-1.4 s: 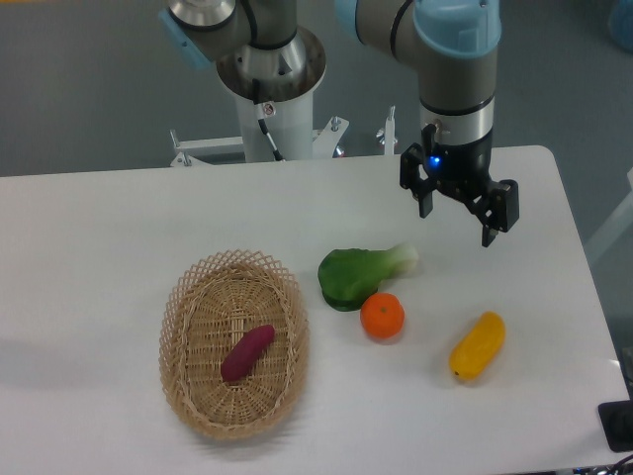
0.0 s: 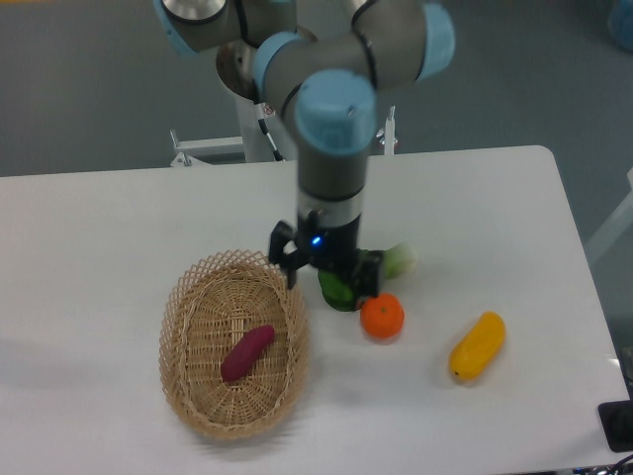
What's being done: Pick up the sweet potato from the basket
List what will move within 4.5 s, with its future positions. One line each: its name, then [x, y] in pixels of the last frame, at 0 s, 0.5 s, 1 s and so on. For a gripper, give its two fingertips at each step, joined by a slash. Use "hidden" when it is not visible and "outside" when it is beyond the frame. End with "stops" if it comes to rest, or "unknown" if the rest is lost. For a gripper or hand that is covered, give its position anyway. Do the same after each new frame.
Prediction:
purple sweet potato: [247, 352] [247, 352] [247, 352] [247, 352] [247, 352] [247, 353] [247, 354] [261, 370] [343, 347] [422, 288]
gripper: [351, 304]/[292, 284] [295, 337]/[240, 316] [277, 348]/[228, 326] [274, 361]/[226, 337] [271, 364]/[225, 340] [258, 361]/[234, 349] [254, 361]/[238, 353] [267, 376]/[251, 368] [350, 351]/[332, 345] [429, 292]/[412, 286]

